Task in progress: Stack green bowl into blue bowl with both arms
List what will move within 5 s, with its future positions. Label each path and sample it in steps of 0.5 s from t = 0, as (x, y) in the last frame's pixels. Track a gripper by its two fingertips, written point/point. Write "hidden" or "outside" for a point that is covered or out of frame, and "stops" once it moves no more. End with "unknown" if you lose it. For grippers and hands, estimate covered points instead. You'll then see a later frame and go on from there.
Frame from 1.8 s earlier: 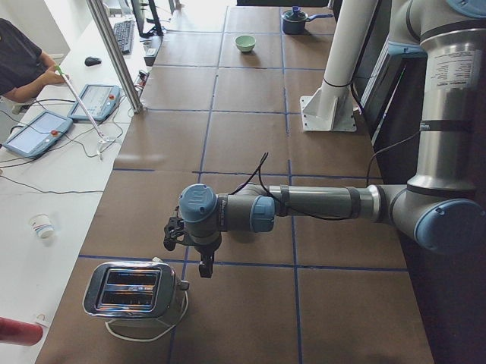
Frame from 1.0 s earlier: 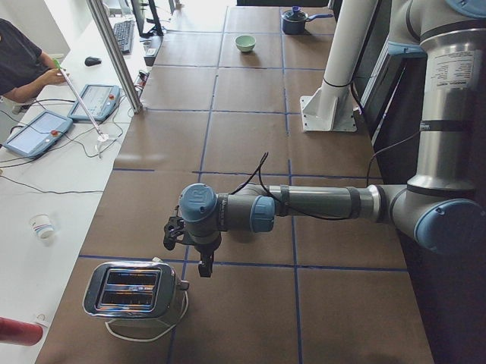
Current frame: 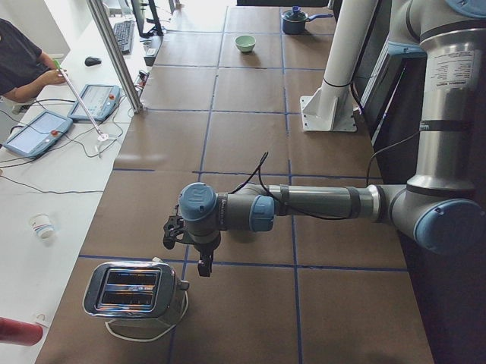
blue bowl: hidden (235, 217) (235, 217) (235, 217) (235, 217) (235, 217) (235, 217) hidden hidden hidden (215, 120)
left gripper: (204, 275)/(206, 270) (200, 271)/(202, 266) (202, 262)/(205, 257) (211, 249)/(213, 244) (219, 236)/(221, 231) (225, 238)/(226, 233) (227, 236)/(229, 231) (225, 221)/(226, 217) (222, 206)/(224, 203) (220, 169)/(221, 166) (221, 129)/(223, 127)

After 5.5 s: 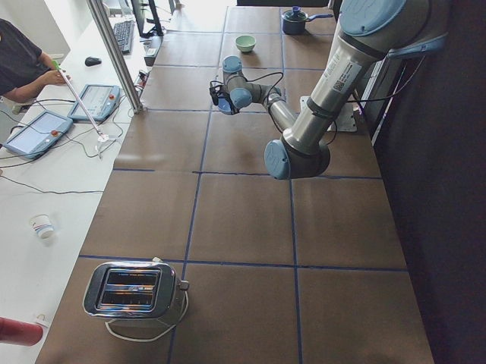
green bowl: (245, 43) (245, 43) (245, 43) (245, 43) (245, 43) (245, 43) (245, 43) (243, 41) (242, 39) (234, 36) (226, 44)
left gripper: (235, 114)/(236, 111) (238, 115)/(239, 113) (239, 116)/(241, 114) (235, 119)/(237, 116) (237, 128)/(239, 125) (238, 137)/(240, 134) (240, 145)/(242, 142) (242, 150)/(243, 147) (243, 155)/(244, 152) (242, 162)/(243, 159) (232, 181)/(231, 178)
right gripper: outside outside outside outside outside outside (244, 39)/(245, 36) (244, 37)/(244, 35) (243, 35)/(244, 33) (236, 33)/(237, 30) (228, 41)/(229, 38)

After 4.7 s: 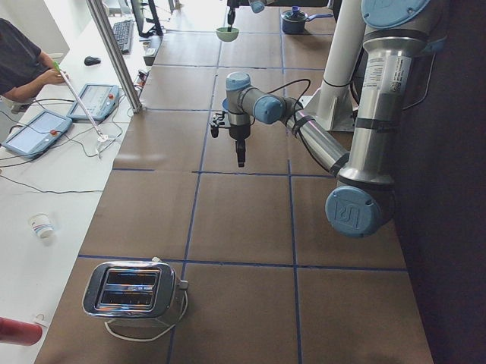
green bowl: (227, 34) (225, 54) (223, 73) (229, 84) (235, 93) (235, 99) (235, 105) stops
left gripper: (241, 167)/(241, 163) (224, 195)/(221, 191) (207, 223)/(201, 219) (203, 232)/(197, 228) (201, 237)/(194, 234) (201, 238)/(194, 234) (201, 240)/(195, 236) (198, 256)/(198, 252) (196, 268)/(201, 264) (197, 272)/(201, 267) (198, 275)/(202, 270)
right gripper: (229, 31)/(229, 29) (227, 50)/(228, 47) (226, 69)/(226, 66) (231, 80)/(232, 77) (235, 89)/(237, 86) (232, 86)/(234, 84) (229, 82)/(232, 80) (227, 62)/(228, 60) (227, 43)/(228, 41) (234, 29)/(235, 27) (239, 17)/(240, 15)

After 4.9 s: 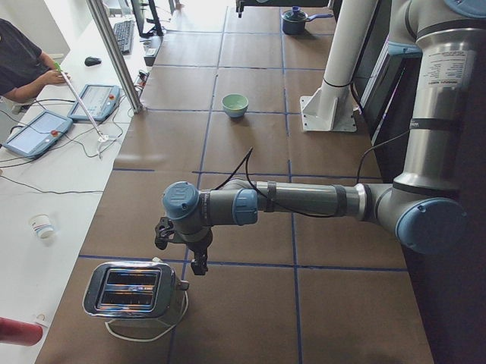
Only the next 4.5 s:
left gripper: (198, 275)/(202, 270) (198, 275)/(202, 270) (199, 275)/(203, 271) (201, 277)/(205, 272) (203, 278)/(207, 274) (205, 279)/(208, 274) stops

